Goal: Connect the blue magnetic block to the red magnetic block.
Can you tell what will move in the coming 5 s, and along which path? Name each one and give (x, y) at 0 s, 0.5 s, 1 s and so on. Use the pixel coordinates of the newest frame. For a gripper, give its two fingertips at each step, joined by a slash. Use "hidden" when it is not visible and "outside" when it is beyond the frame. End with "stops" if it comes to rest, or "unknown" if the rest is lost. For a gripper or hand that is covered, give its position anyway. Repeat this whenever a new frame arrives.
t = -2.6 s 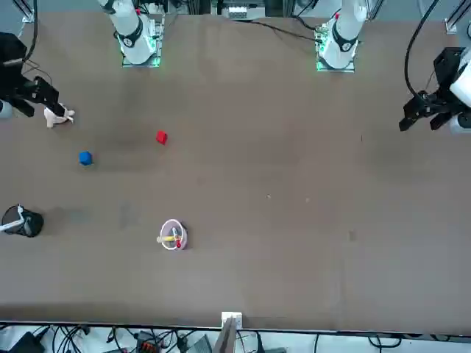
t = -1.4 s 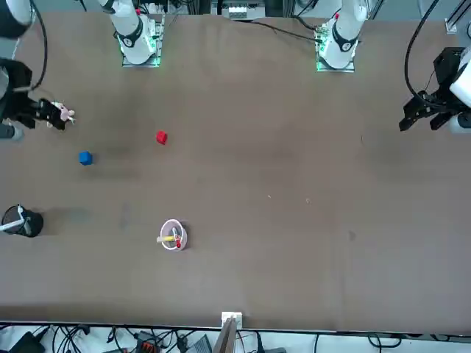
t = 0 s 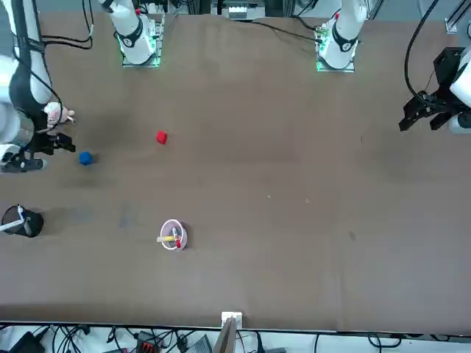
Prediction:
blue magnetic block: (85, 158) (85, 158) (85, 158) (85, 158) (85, 158) (85, 158) (84, 161) (82, 165) (87, 169) (100, 174) (107, 179)
left gripper: (74, 151)/(52, 153) (84, 151)/(63, 154) (88, 155)/(68, 157) (91, 157)/(72, 159) (93, 158)/(75, 160) (93, 158)/(79, 160) (91, 161)/(77, 163) (89, 164)/(76, 165) (94, 168)/(81, 169) (107, 173)/(94, 174) (113, 179)/(102, 180)

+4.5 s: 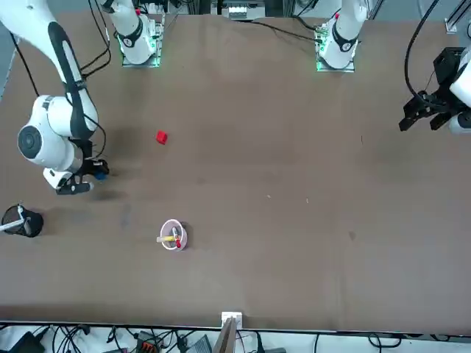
blue magnetic block: (100, 174) (107, 179) stops
left gripper: (107, 173)/(94, 174) (113, 179)/(102, 180) (115, 180)/(102, 181) (116, 182)/(101, 182) (117, 177)/(98, 178) (132, 165)/(111, 166) (151, 151)/(132, 151) (162, 145)/(144, 142) (171, 141)/(155, 135) stops

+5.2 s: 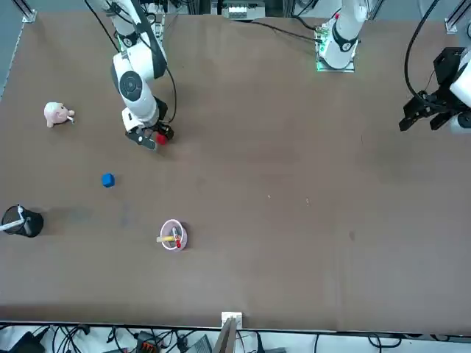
red magnetic block: (161, 138) (161, 138) (161, 138) (161, 138) (161, 138) (161, 138) (161, 143) (157, 148) hidden (127, 170) (123, 172)
left gripper: (171, 138)/(155, 132) (172, 140)/(156, 134) (172, 140)/(156, 134) (172, 141)/(156, 135) (170, 141)/(155, 135) (168, 141)/(156, 135) (168, 146)/(156, 140) (163, 152)/(152, 145) (146, 164)/(137, 154) (131, 175)/(127, 162) (122, 180)/(121, 166)

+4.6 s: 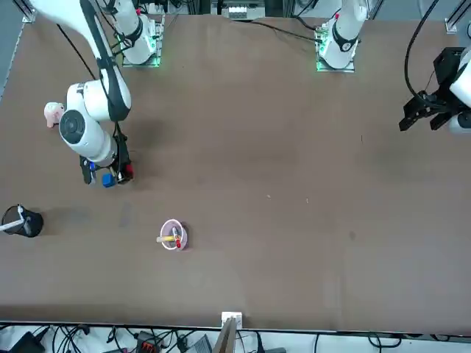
red magnetic block: (127, 170) (122, 173) (119, 176) stops
left gripper: (127, 177)/(125, 164) (121, 181)/(121, 167) (118, 184)/(118, 170) (119, 185)/(119, 172) (119, 186)/(119, 173) (119, 186)/(119, 173) (119, 186)/(119, 173) (118, 186)/(118, 173) (117, 186)/(117, 172) (117, 189)/(117, 171) (114, 193)/(114, 169)

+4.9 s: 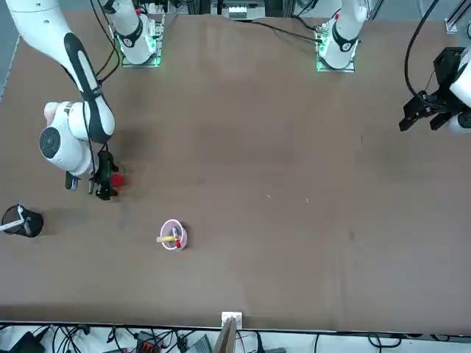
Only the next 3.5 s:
left gripper: (116, 193)/(117, 169) (106, 192)/(104, 167) (96, 191)/(91, 164) (83, 177)/(70, 155) (70, 158)/(50, 143) (59, 135)/(32, 129) (67, 121)/(37, 119) (71, 114)/(40, 113)

